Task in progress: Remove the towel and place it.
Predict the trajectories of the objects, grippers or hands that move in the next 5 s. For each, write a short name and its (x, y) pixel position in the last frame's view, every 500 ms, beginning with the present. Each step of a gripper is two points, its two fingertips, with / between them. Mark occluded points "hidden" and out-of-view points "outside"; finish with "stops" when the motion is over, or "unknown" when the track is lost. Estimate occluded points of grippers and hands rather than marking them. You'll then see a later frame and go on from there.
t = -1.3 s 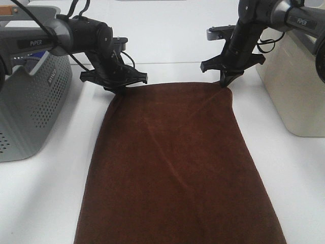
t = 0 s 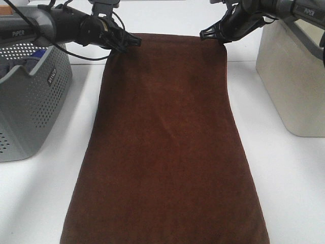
brown towel: (166, 150) (167, 141) (166, 143) (166, 148) stops
left gripper: (121, 51)/(124, 52) (123, 59)/(126, 59) (121, 70)/(124, 70) (112, 49)/(128, 48) (108, 26)/(128, 31) (85, 15)/(111, 22) (43, 13)/(70, 18) (0, 11)/(27, 14) outside outside outside
right gripper: (219, 44)/(222, 44) (219, 35)/(222, 35) (215, 51)/(218, 51) (211, 48)/(226, 46) (211, 31)/(231, 29) (219, 9)/(243, 9) (247, 16)/(274, 14) (280, 35)/(308, 32) (317, 128)/(324, 126) outside outside

